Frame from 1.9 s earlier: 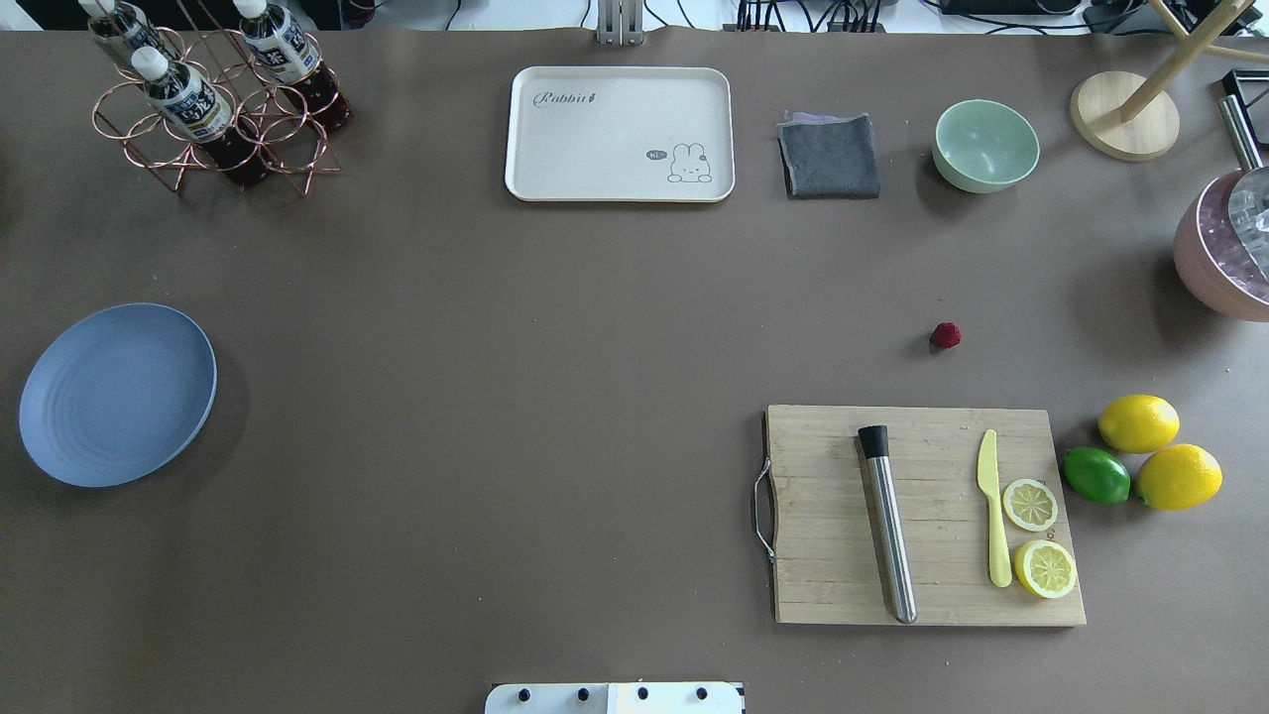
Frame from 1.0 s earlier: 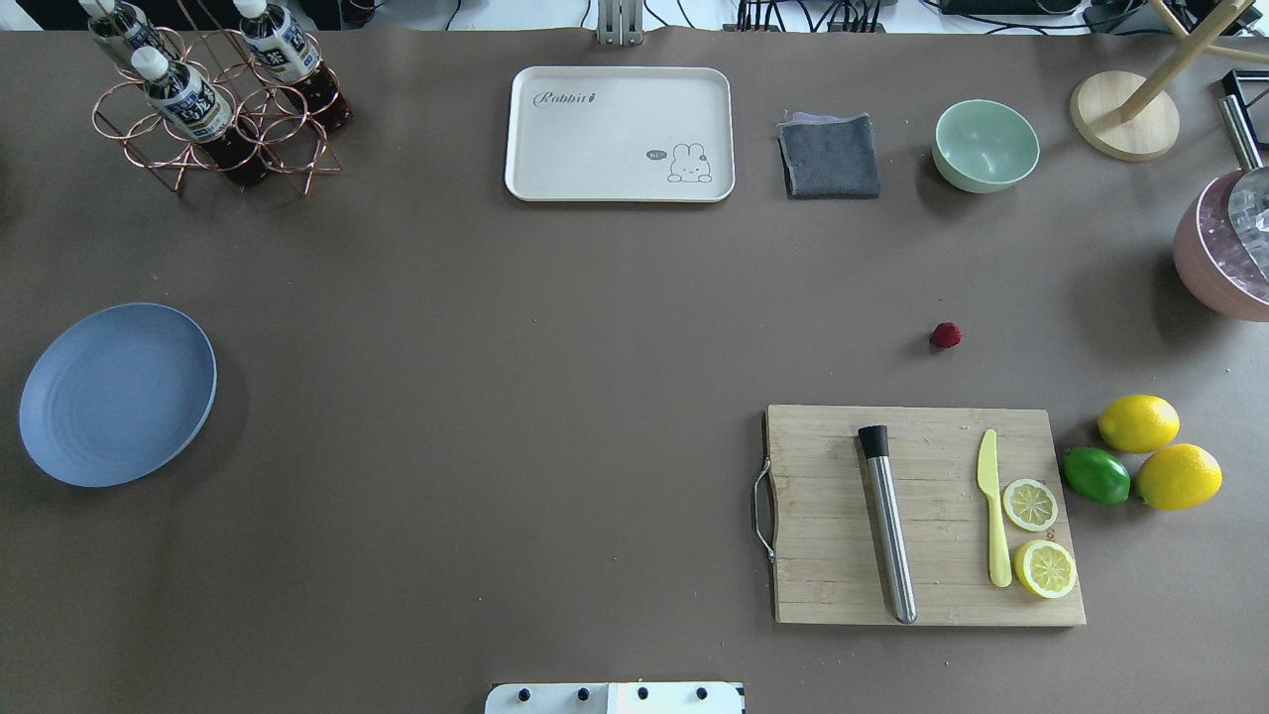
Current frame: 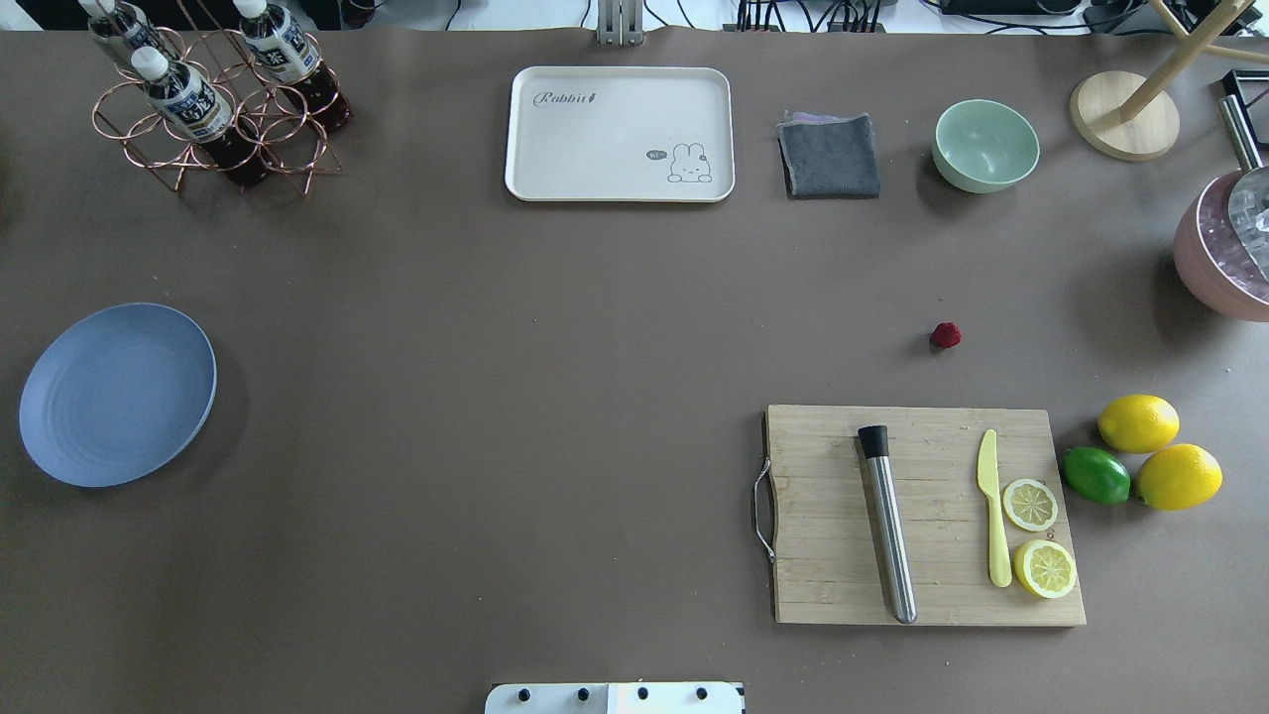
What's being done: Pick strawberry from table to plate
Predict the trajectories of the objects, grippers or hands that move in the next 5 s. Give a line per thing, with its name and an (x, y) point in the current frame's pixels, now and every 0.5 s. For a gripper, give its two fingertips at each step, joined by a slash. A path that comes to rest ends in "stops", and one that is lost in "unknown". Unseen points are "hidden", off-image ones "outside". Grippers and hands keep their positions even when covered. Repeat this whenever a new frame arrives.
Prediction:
blue plate: (117, 395) (117, 395) (117, 395) (117, 395) (121, 393) (139, 386) (186, 352) (328, 296) (458, 318) (526, 341) (549, 349)
robot's left gripper: outside outside outside/(14, 337) (19, 350)/(71, 351) (37, 369)/(80, 370) (52, 379)/(59, 379) (91, 357)/(95, 357) (236, 316)/(239, 315) (376, 341)/(378, 339) (446, 370)/(449, 369) (459, 372)/(461, 370)
robot's right gripper: outside outside outside outside outside outside outside (1111, 263)/(1173, 259) (978, 299)/(1037, 297) (922, 334)/(978, 329) (925, 343)/(976, 337)

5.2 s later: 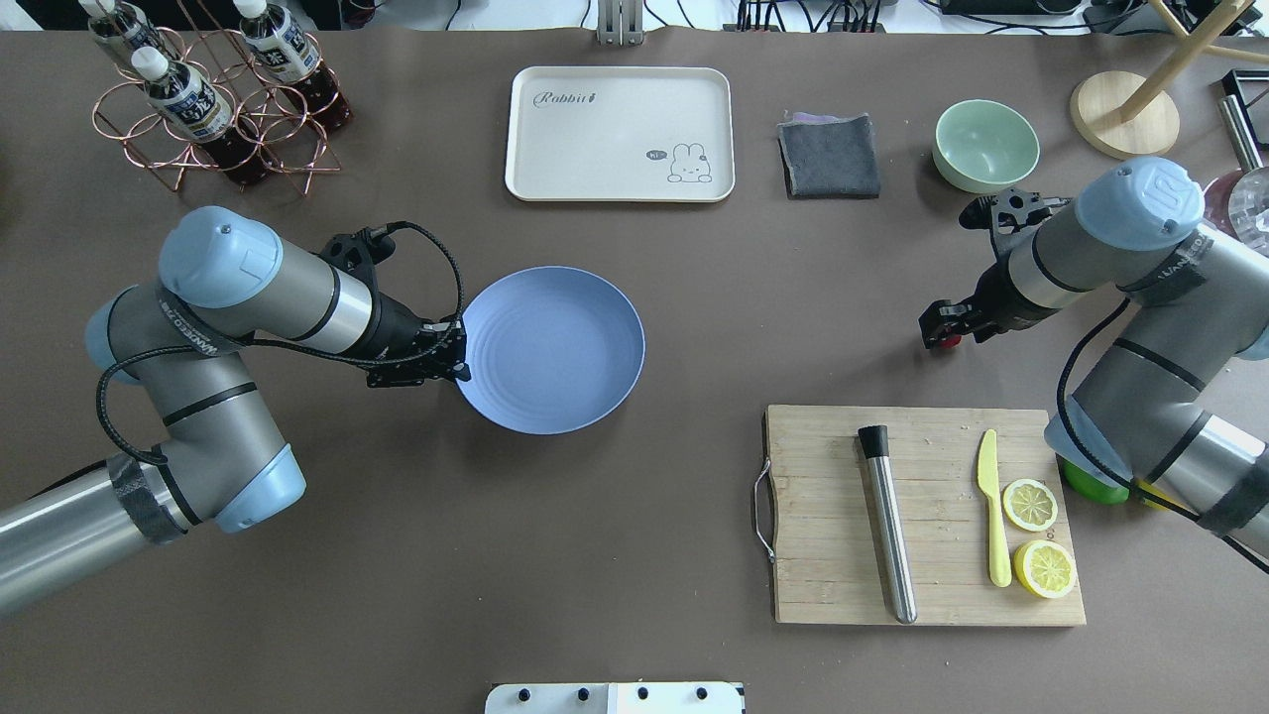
red strawberry: (946, 335) (946, 335) (908, 325) (865, 314) (698, 339) (587, 377) hidden hidden hidden (561, 375) (561, 375)
robot's left gripper: (460, 373)/(463, 372) (468, 383)/(473, 381) (438, 376)/(480, 355) (367, 359)/(420, 328) (249, 347)/(307, 322) (138, 340)/(198, 319) (119, 346)/(179, 326) (118, 347)/(178, 327) (116, 343)/(177, 323) (48, 290)/(110, 276) outside
robot's right gripper: (925, 340)/(975, 335) (927, 337)/(968, 332) (931, 335)/(954, 332) (849, 315)/(873, 314) (674, 342)/(700, 344) (571, 373)/(598, 376) (554, 365)/(580, 368) (554, 374)/(579, 376) (539, 364)/(592, 369) (636, 290)/(715, 296) (929, 194)/(1006, 187)

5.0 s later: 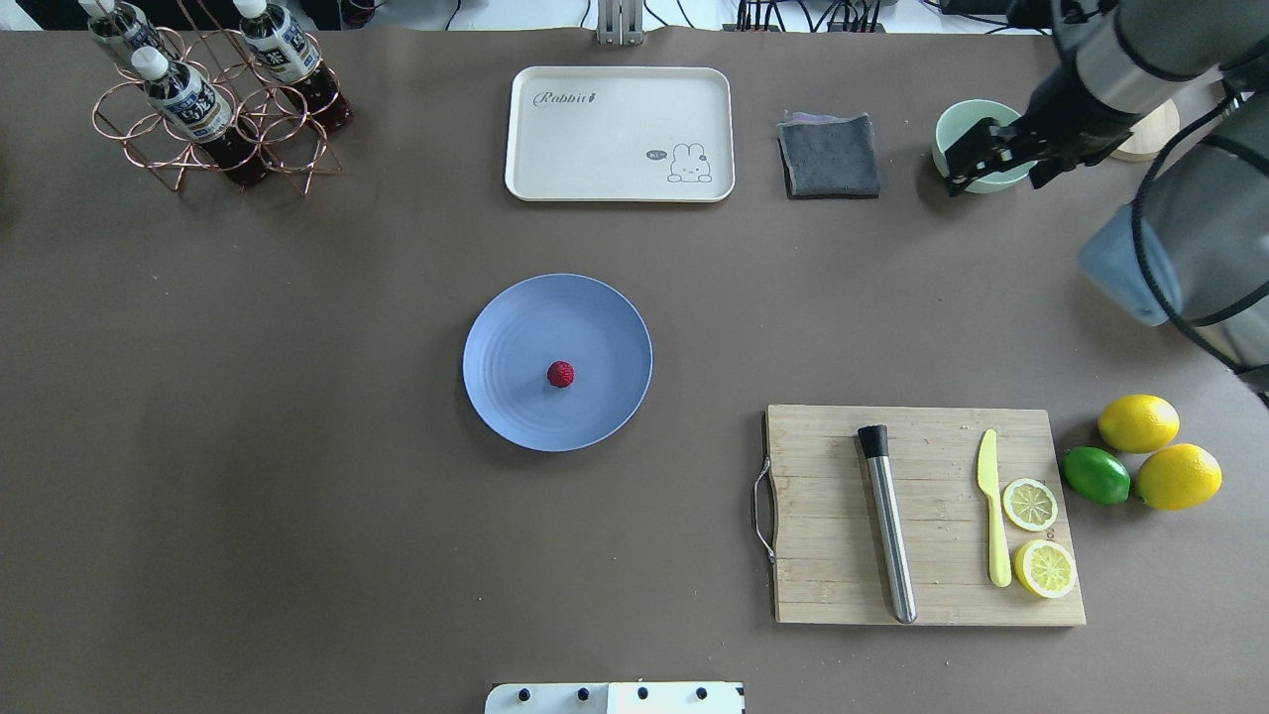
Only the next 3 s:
robot's right gripper: (947, 190)/(1025, 182) (1244, 144)/outside outside outside outside outside outside

